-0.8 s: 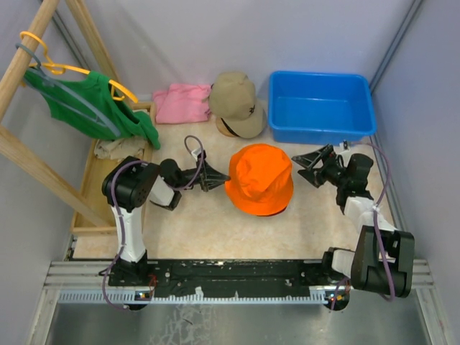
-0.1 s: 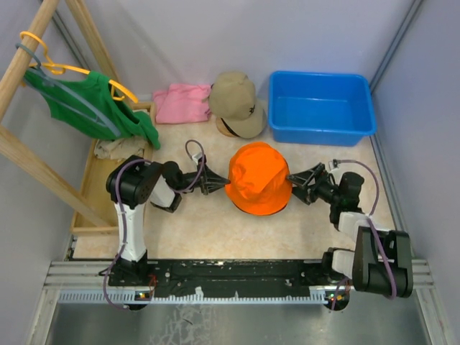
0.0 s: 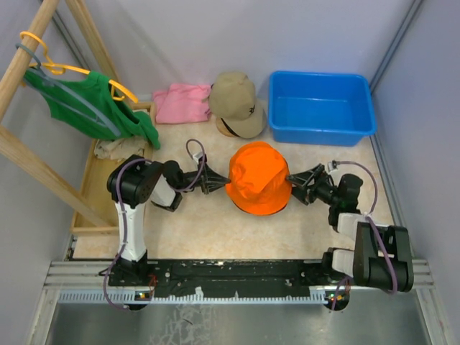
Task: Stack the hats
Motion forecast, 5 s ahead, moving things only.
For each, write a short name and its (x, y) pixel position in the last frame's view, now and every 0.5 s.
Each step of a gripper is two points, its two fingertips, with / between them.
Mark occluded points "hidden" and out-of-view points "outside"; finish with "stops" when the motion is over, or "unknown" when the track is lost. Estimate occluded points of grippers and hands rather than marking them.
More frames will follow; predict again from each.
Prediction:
robot's left gripper: (231, 182)/(231, 182) (232, 181)/(232, 181) (231, 185)/(231, 185) (229, 178)/(229, 173) (216, 166)/(215, 161) (203, 162)/(207, 157) (169, 150)/(187, 142) (145, 174)/(167, 174) (141, 166)/(163, 167) (145, 170)/(167, 172) (145, 170)/(167, 172)
robot's right gripper: (285, 176)/(287, 187) (285, 176)/(285, 176) (285, 178)/(285, 178) (286, 174)/(287, 178) (299, 168)/(302, 175) (310, 154)/(321, 168) (305, 160)/(321, 173) (300, 161)/(316, 174) (304, 159)/(323, 171) (306, 168)/(328, 173) (309, 175)/(332, 177)

